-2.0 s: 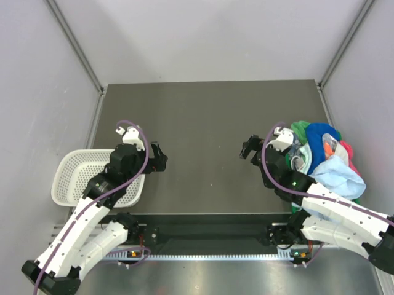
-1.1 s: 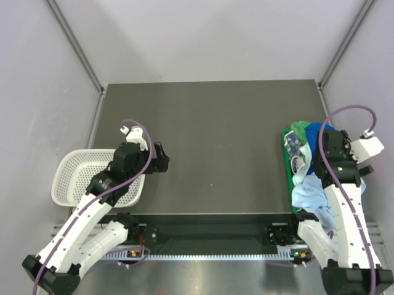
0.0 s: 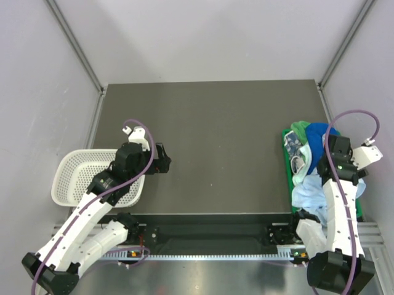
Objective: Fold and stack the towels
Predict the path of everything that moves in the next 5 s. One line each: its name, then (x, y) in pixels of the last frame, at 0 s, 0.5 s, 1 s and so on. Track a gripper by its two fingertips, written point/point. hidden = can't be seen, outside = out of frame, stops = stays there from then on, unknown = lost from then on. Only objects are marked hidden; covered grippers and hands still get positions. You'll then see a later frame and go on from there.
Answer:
light blue towel: (327, 191) (326, 191) (319, 155) (255, 104) (216, 127) (220, 162) (221, 165) (222, 165) (221, 165) (208, 155) (189, 136)
robot's left gripper: (150, 160)/(170, 160) (150, 160)/(170, 160) (149, 160)/(170, 160) (146, 160)/(167, 158) (149, 151)/(169, 145) (168, 162)/(184, 156) (187, 154)/(201, 150) (191, 156)/(202, 154) (193, 158)/(193, 158) (175, 152)/(175, 152) (134, 126)/(134, 126)
robot's right gripper: (335, 163)/(345, 178) (338, 170)/(338, 170) (342, 124)/(342, 124) (268, 53)/(268, 53) (231, 152)/(231, 152) (226, 202)/(232, 201) (245, 136)/(255, 139) (228, 127)/(237, 127) (227, 129)/(230, 129) (223, 112)/(223, 112) (223, 72)/(223, 72)

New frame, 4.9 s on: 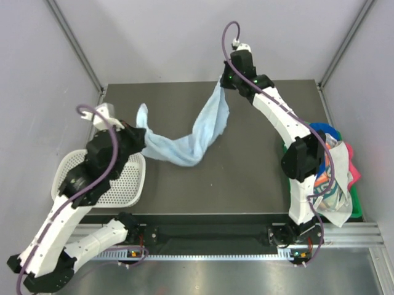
light blue towel: (187, 134) (196, 143) (204, 151) (207, 152) (207, 151) (207, 151) (207, 151) (207, 151) (209, 145) (210, 140) (223, 123)
robot's left gripper: (144, 130)/(144, 130) (144, 140)/(144, 140) (166, 179)/(167, 179) (163, 156)/(178, 154) (177, 109)/(189, 109) (187, 109)/(198, 110) (192, 106)/(201, 107) (197, 106)/(197, 106) (190, 101)/(190, 101) (197, 90)/(197, 90) (175, 79)/(175, 79)
robot's right gripper: (221, 81)/(221, 81) (250, 113)/(250, 113) (261, 132)/(261, 132) (260, 114)/(260, 114) (253, 119)/(253, 119) (249, 121)/(249, 121) (245, 122)/(245, 122) (245, 122)/(245, 122) (255, 110)/(255, 110) (256, 92)/(256, 92) (290, 66)/(290, 66)

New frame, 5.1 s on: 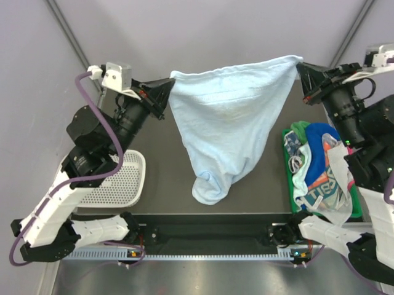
light blue towel: (227, 119) (229, 117) (237, 117) (237, 117) (223, 122) (219, 121) (221, 125) (222, 137) (223, 144) (223, 146) (223, 148)
robot's left gripper: (173, 79)/(173, 79) (160, 73)/(160, 73) (153, 77)/(153, 77) (150, 68)/(150, 68) (170, 42)/(170, 42) (177, 48)/(177, 48) (180, 57)/(180, 57) (186, 98)/(186, 98) (192, 111)/(192, 111) (190, 124)/(190, 124) (189, 137)/(189, 137)
robot's right gripper: (298, 62)/(298, 62) (322, 57)/(322, 57) (342, 59)/(342, 59) (354, 50)/(354, 50) (280, 27)/(280, 27) (256, 36)/(256, 36) (255, 51)/(255, 51) (254, 93)/(254, 93) (259, 111)/(259, 111) (263, 122)/(263, 122) (263, 135)/(263, 135)

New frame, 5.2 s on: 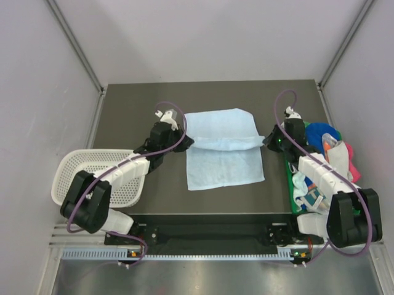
robot's left gripper: (193, 141)/(193, 141) (190, 149)/(190, 149) (188, 152)/(188, 152) (189, 161)/(189, 161) (188, 171)/(191, 170) (187, 164)/(191, 163) (192, 169)/(196, 168) (189, 178)/(196, 177) (189, 183)/(195, 182) (186, 184)/(193, 183) (189, 184)/(191, 183)
robot's right gripper: (264, 141)/(264, 141) (265, 148)/(265, 148) (266, 148)/(266, 148) (264, 157)/(264, 157) (260, 161)/(265, 163) (262, 159)/(268, 161) (261, 160)/(267, 163) (261, 167)/(268, 170) (260, 170)/(266, 172) (259, 171)/(265, 173) (261, 172)/(263, 172)

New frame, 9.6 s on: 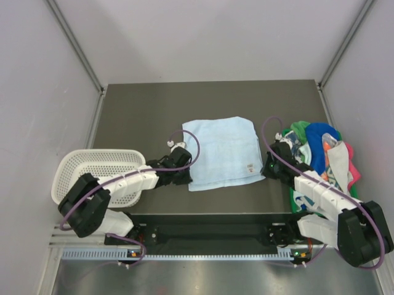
robot's left gripper: (191, 181)/(191, 181) (191, 179)/(191, 179) (191, 178)/(191, 178) (191, 177)/(191, 177) (190, 175)/(190, 175) (188, 185)/(188, 185) (189, 188)/(189, 188) (182, 186)/(190, 186) (170, 131)/(180, 126) (179, 132)/(188, 126) (186, 130)/(190, 127)
robot's right gripper: (262, 171)/(262, 171) (263, 171)/(263, 171) (263, 169)/(263, 169) (264, 170)/(264, 170) (264, 166)/(264, 166) (265, 174)/(265, 174) (264, 177)/(264, 177) (261, 174)/(269, 176) (258, 116)/(268, 120) (248, 119)/(257, 124) (245, 119)/(251, 123)

